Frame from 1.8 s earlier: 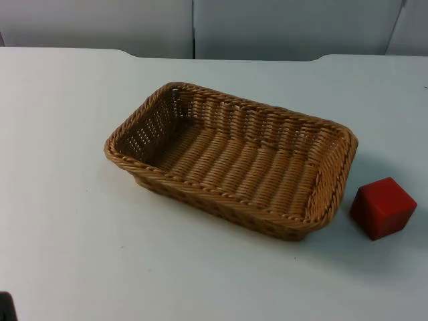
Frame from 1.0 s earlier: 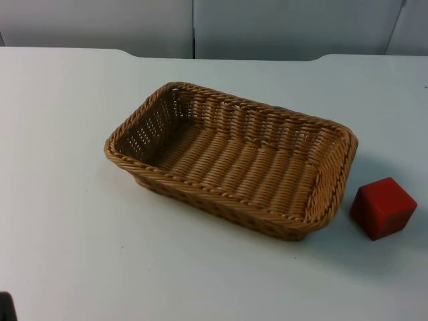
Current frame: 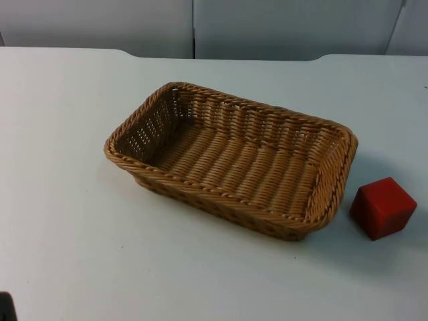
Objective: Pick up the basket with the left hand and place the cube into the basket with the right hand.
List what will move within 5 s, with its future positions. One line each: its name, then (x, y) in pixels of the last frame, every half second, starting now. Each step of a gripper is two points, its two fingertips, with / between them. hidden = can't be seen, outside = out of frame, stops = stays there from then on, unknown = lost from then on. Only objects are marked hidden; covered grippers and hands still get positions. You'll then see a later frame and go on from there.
brown wicker basket: (231, 161) (231, 161) (231, 161) (231, 161) (231, 161) (231, 162) (220, 151) (207, 111) (218, 85) stops
robot's left gripper: outside outside outside outside/(15, 16) (111, 68)/(147, 83) (122, 114)/(152, 130) (134, 144)/(142, 147) (112, 76)/(120, 77) (128, 58)/(135, 58) (125, 59)/(132, 59) (124, 60)/(132, 59)

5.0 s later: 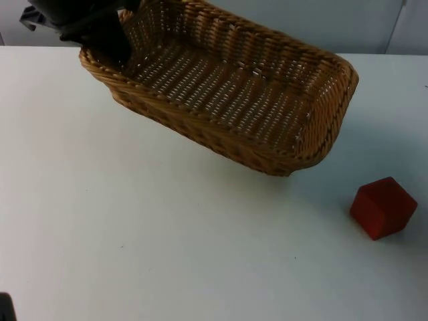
brown wicker basket: (219, 84) (218, 81) (217, 80) (217, 80) (217, 81) (217, 81) (217, 81) (215, 82) (213, 85) (221, 103) (232, 136)
red cube: (383, 209) (383, 209) (383, 209) (383, 209) (383, 205) (382, 94) (352, 13) (265, 71) (253, 115) (263, 130) (273, 159)
robot's left gripper: (124, 60)/(132, 59) (124, 56)/(132, 56) (124, 56)/(132, 55) (124, 56)/(132, 55) (123, 56)/(131, 55) (123, 56)/(131, 55) (123, 56)/(131, 55) (123, 56)/(131, 55) (122, 55)/(130, 54) (123, 59)/(131, 58) (143, 122)/(150, 120)
robot's right gripper: outside outside (407, 222)/outside (393, 218)/outside (382, 228)/(412, 220) (406, 126)/outside outside (260, 76)/(289, 78) outside outside outside

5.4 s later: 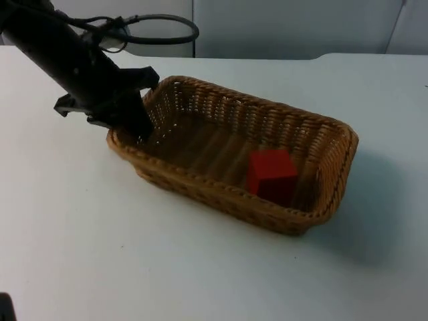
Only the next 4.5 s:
robot's left gripper: (141, 141)/(154, 139) (112, 105)/(157, 107) outside outside outside outside outside outside outside outside

